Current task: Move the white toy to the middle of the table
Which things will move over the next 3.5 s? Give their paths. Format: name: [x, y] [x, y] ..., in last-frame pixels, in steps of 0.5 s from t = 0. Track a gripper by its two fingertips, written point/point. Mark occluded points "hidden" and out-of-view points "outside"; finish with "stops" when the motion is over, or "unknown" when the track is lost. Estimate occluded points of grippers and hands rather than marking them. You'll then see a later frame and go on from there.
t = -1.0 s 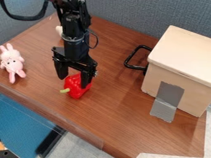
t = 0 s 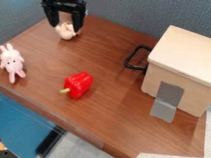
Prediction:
white plush toy: [68, 31] [68, 31] [67, 30] [67, 27] [69, 19] [84, 37] [83, 53] [86, 60]
black robot gripper: [54, 26]/[76, 32] [52, 25]/[72, 31] [55, 29]/[74, 33] [58, 34]/[74, 37] [64, 25]/[74, 27] [78, 43]/[89, 46] [74, 57]/[88, 62] [73, 55]/[92, 62]

